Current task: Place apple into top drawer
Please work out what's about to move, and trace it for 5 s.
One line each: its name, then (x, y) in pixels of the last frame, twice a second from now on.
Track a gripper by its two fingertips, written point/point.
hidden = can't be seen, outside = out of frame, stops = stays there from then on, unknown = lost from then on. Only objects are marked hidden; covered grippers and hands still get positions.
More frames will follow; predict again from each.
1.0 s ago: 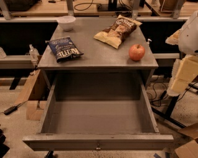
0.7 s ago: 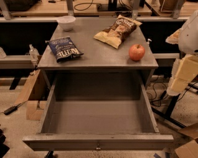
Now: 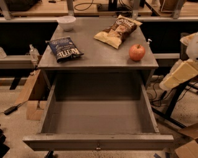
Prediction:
robot gripper with yellow fingers: (161, 86)/(181, 40) (157, 82)/(187, 43) (150, 73)/(187, 43) (149, 67)/(187, 38) (144, 62)/(180, 37) (138, 57)/(170, 37) (134, 55)/(163, 38) (129, 53)/(155, 41) (125, 53)/(143, 44) (126, 52)/(134, 46) (126, 52)/(132, 45)

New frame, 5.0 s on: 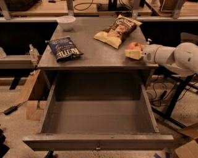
red apple: (135, 50) (130, 51) (123, 59) (122, 75) (119, 81) (114, 84) (106, 88) (100, 90) (97, 92) stops
robot gripper with yellow fingers: (126, 52)/(132, 45) (121, 55)/(128, 45) (114, 64)/(122, 52) (112, 79)/(120, 68) (109, 86)/(117, 75) (105, 89)/(112, 78) (98, 92)/(105, 82) (93, 95)/(99, 85) (90, 97)/(96, 87) stops

